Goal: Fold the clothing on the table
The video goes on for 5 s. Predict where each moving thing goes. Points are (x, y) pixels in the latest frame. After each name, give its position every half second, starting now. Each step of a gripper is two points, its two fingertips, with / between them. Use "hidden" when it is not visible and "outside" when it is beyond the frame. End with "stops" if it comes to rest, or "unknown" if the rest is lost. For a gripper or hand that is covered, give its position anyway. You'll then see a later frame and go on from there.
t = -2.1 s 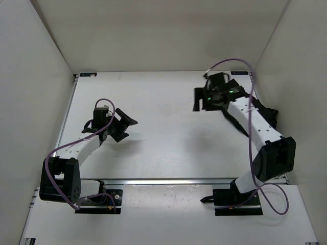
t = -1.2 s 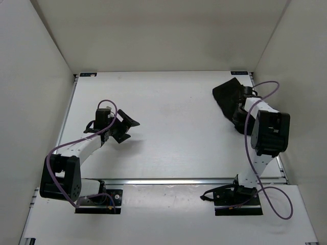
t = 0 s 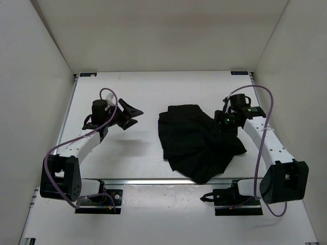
black pleated skirt: (197, 142) (197, 148) (197, 153) (197, 157) (198, 156) (199, 155) (176, 128) (153, 118) (163, 126) (163, 131) (162, 130)
robot's left gripper: (137, 120)/(143, 111) (147, 120)/(149, 117) (133, 122)/(135, 119) (146, 137)/(158, 130) (152, 142)/(161, 135) (163, 131)/(163, 131) (151, 101)/(151, 101) (144, 131)/(144, 131) (136, 114)/(136, 114) (133, 141)/(133, 141) (133, 142)/(133, 142)
robot's right gripper: (211, 134)/(220, 135) (177, 134)/(188, 129) (174, 139)/(174, 139) (188, 153)/(188, 153) (187, 152)/(187, 152) (189, 152)/(189, 152) (203, 120)/(211, 121) (176, 136)/(181, 137) (184, 134)/(189, 135) (181, 145)/(186, 146) (178, 144)/(179, 145)

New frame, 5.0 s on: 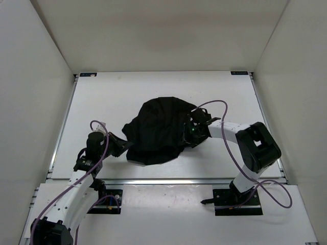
black pleated skirt: (162, 130) (157, 125) (158, 122) (161, 115) (176, 85) (169, 88) (167, 95) (168, 120) (168, 120) (169, 117) (173, 138)
robot's left gripper: (133, 142)/(133, 142) (133, 142)/(133, 142) (133, 143)/(133, 143) (132, 94)/(132, 94) (121, 67)/(121, 67) (131, 56)/(131, 56) (134, 118)/(136, 116) (133, 152)/(142, 144) (135, 147)/(136, 146) (136, 133)/(136, 133) (136, 164)/(136, 164)
robot's right gripper: (178, 145)/(180, 146) (181, 131)/(184, 132) (178, 130)/(179, 130) (188, 92)/(188, 92) (214, 69)/(214, 69) (199, 57)/(199, 57) (199, 105)/(199, 106) (203, 143)/(209, 145) (195, 148)/(197, 149) (201, 133)/(201, 133) (205, 169)/(205, 169)

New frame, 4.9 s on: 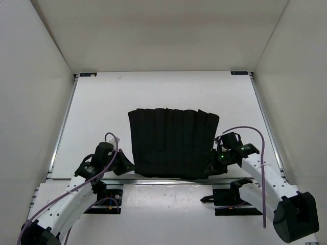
black pleated skirt: (172, 143) (177, 116) (178, 114) (177, 114) (181, 121) (167, 124) (163, 124) (162, 124) (164, 124) (172, 123) (185, 123)
robot's left gripper: (136, 167)/(136, 167) (135, 103)/(142, 96) (139, 133)/(146, 124) (144, 132)/(145, 130) (149, 138)/(149, 137) (149, 138)/(149, 137) (148, 137)/(148, 137) (147, 138)/(148, 137) (140, 137)/(143, 133) (132, 129)/(134, 124) (126, 125)/(127, 119)
robot's right gripper: (205, 174)/(205, 174) (206, 100)/(211, 103) (217, 118)/(223, 122) (214, 120)/(214, 120) (223, 121)/(223, 121) (164, 128)/(164, 128) (157, 132)/(157, 132) (153, 136)/(153, 136) (155, 139)/(155, 139) (169, 137)/(169, 137) (171, 138)/(175, 136)

